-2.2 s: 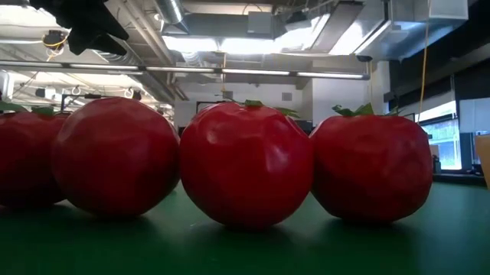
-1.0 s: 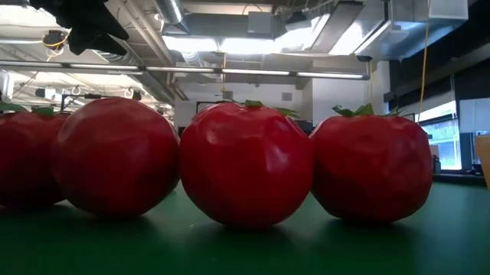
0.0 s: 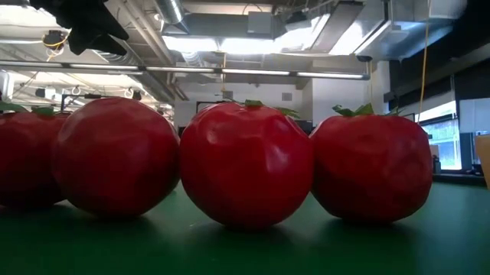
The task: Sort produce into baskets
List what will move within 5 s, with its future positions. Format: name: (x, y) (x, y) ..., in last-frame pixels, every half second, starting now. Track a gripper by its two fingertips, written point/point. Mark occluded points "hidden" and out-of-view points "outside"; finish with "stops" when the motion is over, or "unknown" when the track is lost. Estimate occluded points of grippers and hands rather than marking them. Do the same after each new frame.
red tomato without visible stem: (116, 157) (116, 157) (116, 157) (114, 157) (85, 155) (75, 154) (83, 155) (90, 156) stops
robot's right gripper: (449, 32)/(448, 45) (237, 22)/(253, 45) (134, 58)/(163, 76) (100, 111)/(137, 123) (94, 160)/(133, 163) (114, 170)/(137, 170) (118, 157)/(137, 158) (150, 79)/(156, 82) (303, 31)/(285, 47) outside outside

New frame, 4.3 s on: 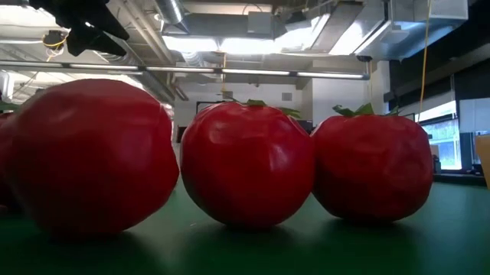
robot's left gripper: (126, 54)/(128, 40) (126, 54)/(128, 40) (126, 54)/(128, 40) (126, 54)/(128, 40) (126, 54)/(128, 40) (126, 54)/(128, 40) (126, 56)/(129, 42) (126, 79)/(130, 66) (138, 58)/(137, 41) (143, 49)/(141, 31) (144, 53)/(144, 37)
robot's right gripper: outside outside outside outside outside outside outside (339, 7)/(344, 25) (279, 2)/(289, 24) (246, 11)/(261, 34) (234, 23)/(250, 44)

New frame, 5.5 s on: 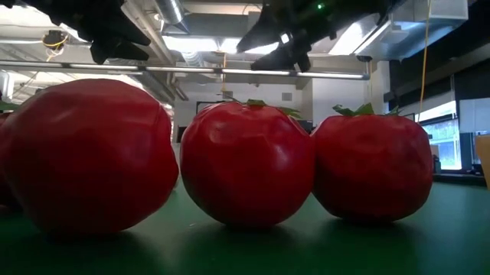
robot's left gripper: (149, 58)/(150, 45) (149, 57)/(150, 44) (149, 58)/(150, 45) (149, 58)/(150, 44) (149, 59)/(151, 46) (148, 59)/(152, 46) (148, 59)/(152, 46) (148, 59)/(152, 46) (148, 59)/(151, 46) (148, 60)/(150, 46) (141, 69)/(142, 56)
robot's right gripper: (236, 48)/(251, 66) (233, 43)/(245, 66) (231, 54)/(243, 73) (226, 58)/(241, 74) (225, 57)/(240, 72) (225, 57)/(240, 71) (225, 57)/(240, 71) (221, 48)/(234, 68) (223, 38)/(230, 67) (229, 76)/(237, 96) outside/(290, 23)

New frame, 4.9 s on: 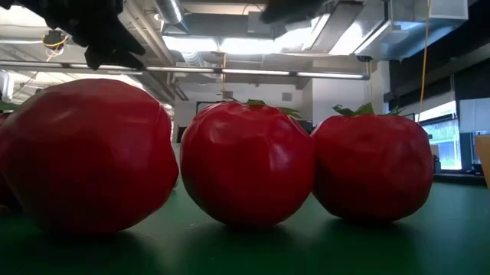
red tomato with green leaves: (371, 168) (371, 168) (372, 169) (374, 169) (376, 170) (310, 117) (245, 64) (149, 14) hidden hidden hidden
robot's left gripper: (143, 66)/(145, 54) (134, 73)/(130, 60) (131, 75)/(127, 62) (130, 77)/(125, 64) (130, 77)/(125, 64) (129, 79)/(124, 66) (129, 78)/(124, 66) (129, 77)/(123, 66) (131, 76)/(125, 67) (126, 81)/(119, 74) (127, 81)/(119, 73)
robot's right gripper: outside/(264, 22) (372, 38)/(343, 73) (373, 63)/(339, 100) (375, 121)/(338, 141) (386, 150)/(343, 164) (377, 158)/(346, 170) (323, 87)/(316, 100) outside outside outside outside

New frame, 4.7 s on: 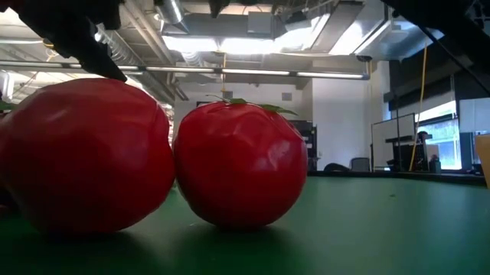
red tomato without visible stem: (86, 157) (86, 157) (86, 157) (86, 157) (86, 157) (86, 157) (86, 157) (86, 157) (86, 157) (86, 157) (70, 149)
robot's left gripper: (126, 81)/(119, 73) (127, 81)/(119, 73) (127, 81)/(120, 73) (127, 81)/(120, 74) (127, 81)/(121, 73) (129, 81)/(123, 74) (125, 85)/(121, 78) (125, 85)/(121, 77) (124, 85)/(120, 78) (124, 86)/(121, 78) (120, 90)/(117, 82)
robot's right gripper: outside outside outside/(43, 66) outside/(33, 60) outside outside/(17, 40) (94, 65)/(130, 102) (105, 78)/(141, 113) (29, 83)/(88, 122) outside/(56, 107) outside/(37, 157)

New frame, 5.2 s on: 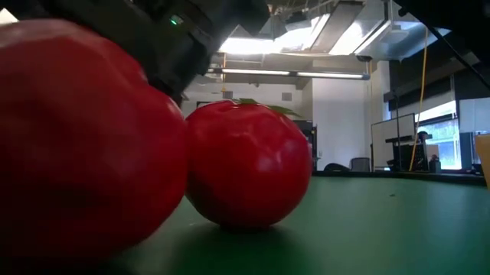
red tomato without visible stem: (60, 144) (67, 147) (96, 157) (92, 157) stops
red tomato with green leaves: hidden hidden hidden hidden (61, 70) hidden hidden (3, 1) (2, 2) (1, 41) (3, 64)
robot's left gripper: (119, 90)/(116, 83) (119, 90)/(116, 83) (120, 90)/(117, 83) (119, 90)/(117, 83) (119, 90)/(117, 83) (120, 90)/(118, 82) (121, 90)/(121, 84) (123, 74)/(130, 76) (124, 48)/(130, 44) stops
robot's right gripper: (21, 166)/(85, 177) (48, 166)/(100, 166) (57, 165)/(92, 166) (56, 164)/(92, 166) outside/(43, 76) outside outside outside outside outside outside

